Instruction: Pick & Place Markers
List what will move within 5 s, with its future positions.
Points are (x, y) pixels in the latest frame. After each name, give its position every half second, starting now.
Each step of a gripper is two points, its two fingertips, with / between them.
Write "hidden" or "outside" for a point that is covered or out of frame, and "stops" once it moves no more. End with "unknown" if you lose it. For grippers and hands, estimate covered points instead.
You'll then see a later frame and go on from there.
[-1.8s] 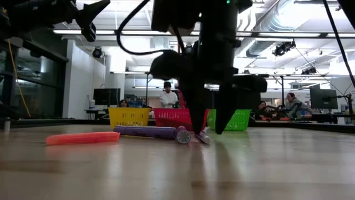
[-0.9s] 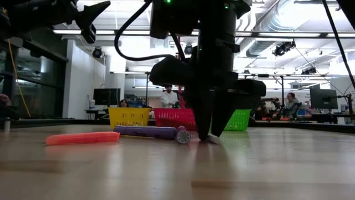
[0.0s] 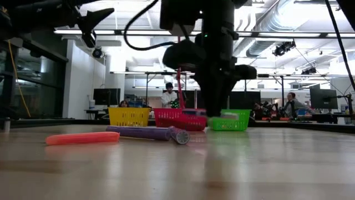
grey marker: (210, 114) (192, 76) (167, 56) hidden hidden hidden hidden hidden hidden hidden hidden
robot's left gripper: (114, 8)/outside (122, 22)/(119, 11) (140, 38)/(143, 22) (145, 45)/(151, 31) (143, 47)/(149, 33) (135, 54)/(143, 42) (129, 70)/(137, 58) (134, 74)/(142, 66) (134, 89)/(133, 89) (134, 106)/(130, 108) (142, 110)/(133, 113)
robot's right gripper: (215, 116)/(216, 116) (196, 78)/(196, 78) (166, 54)/(167, 55) (168, 49)/(168, 49) (171, 50)/(171, 50) (171, 51)/(171, 51) (192, 70)/(192, 70) (220, 87)/(220, 87) (230, 74)/(230, 74) stops

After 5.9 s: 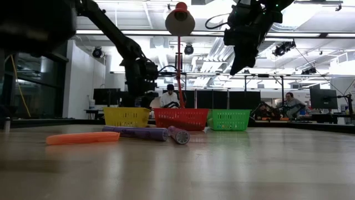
grey marker: hidden hidden hidden hidden hidden hidden (135, 97) (136, 82) (136, 85) hidden hidden
robot's left gripper: (146, 118)/(135, 119) (146, 125)/(135, 126) (144, 128)/(137, 129) (142, 129)/(140, 129) (141, 129)/(139, 129) (138, 118)/(137, 118) (133, 96)/(132, 96) (133, 82)/(131, 82) (134, 84)/(132, 84) (120, 106)/(118, 106) (125, 108)/(123, 108)
robot's right gripper: (231, 74)/(231, 74) (230, 74)/(230, 74) (229, 73)/(229, 73) (229, 73)/(229, 73) (230, 74)/(230, 74) (230, 74)/(230, 74) (231, 75)/(231, 75) (243, 76)/(243, 76) (247, 71)/(247, 71) stops

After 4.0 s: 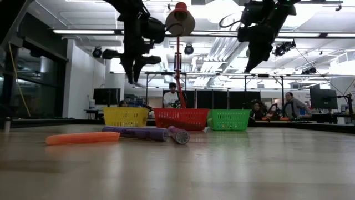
robot's left gripper: (134, 84)/(132, 84) (120, 106)/(118, 106) (125, 108)/(123, 108) (129, 108)/(126, 108) (133, 108)/(125, 108) (141, 93)/(137, 92) (150, 73)/(152, 70) (151, 66)/(157, 63) (129, 63)/(137, 61) (122, 96)/(119, 94) (139, 105)/(131, 104)
robot's right gripper: (247, 71)/(247, 71) (247, 71)/(247, 71) (247, 71)/(247, 71) (247, 71)/(247, 71) (247, 71)/(247, 71) (251, 73)/(251, 73) (253, 72)/(253, 72) (263, 68)/(263, 68) (263, 65)/(263, 65) (261, 63)/(261, 63) (266, 65)/(266, 65)

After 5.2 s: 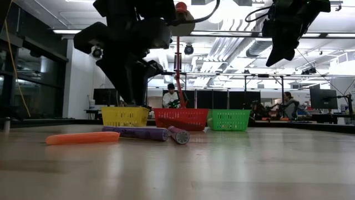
purple marker: (136, 133) (136, 133) (136, 133) (144, 132) (144, 132) (144, 127) (140, 107) (160, 83) (176, 75) (183, 86) (177, 93)
pink marker: (178, 135) (178, 135) (187, 135) (185, 135) (184, 135) (184, 135) (182, 135) stops
robot's left gripper: (141, 104)/(130, 102) (147, 119)/(129, 119) (157, 136)/(140, 137) (155, 141)/(142, 143) (153, 142)/(149, 143) (151, 139)/(147, 139) (146, 117)/(143, 117) (173, 83)/(173, 83) (183, 73)/(186, 73) (191, 87)/(193, 87) (185, 95)/(186, 95)

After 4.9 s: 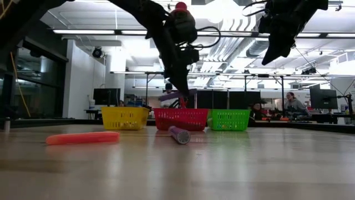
purple marker: (177, 95) (176, 86) (178, 94) (180, 101) (183, 107) (181, 115) (179, 119) stops
robot's left gripper: (186, 95)/(188, 95) (183, 90)/(183, 89) (186, 98)/(186, 98) (188, 103)/(189, 103) (191, 107)/(192, 107) (191, 107)/(193, 106) (180, 93)/(183, 91) (171, 81)/(176, 79) (176, 68)/(182, 65) (156, 78)/(165, 72) (164, 86)/(177, 80)
robot's right gripper: (262, 64)/(262, 64) (259, 63)/(259, 63) (259, 63)/(259, 63) (259, 63)/(259, 63) (259, 63)/(259, 63) (259, 63)/(259, 63) (260, 63)/(260, 63) (261, 64)/(261, 64) (271, 69)/(271, 69) (281, 61)/(281, 61) (289, 56)/(289, 56)

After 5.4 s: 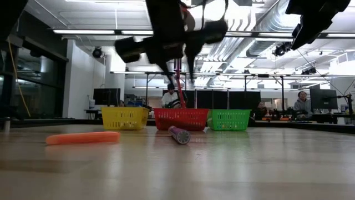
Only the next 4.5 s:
pink marker: (179, 135) (179, 135) (179, 135) (180, 135) (185, 134) (182, 134) (181, 134) (181, 121) (181, 104) (181, 88)
robot's left gripper: (176, 88)/(190, 85) (171, 105)/(187, 103) (175, 105)/(190, 103) (174, 126)/(203, 122) (170, 153)/(195, 152) (170, 154)/(186, 154) (172, 154)/(183, 154) (171, 153)/(181, 153) (184, 131)/(192, 130) (171, 100)/(178, 100)
robot's right gripper: (292, 49)/(292, 49) (296, 43)/(296, 43) (296, 43)/(296, 43) (296, 43)/(296, 43) (298, 43)/(298, 43) stops

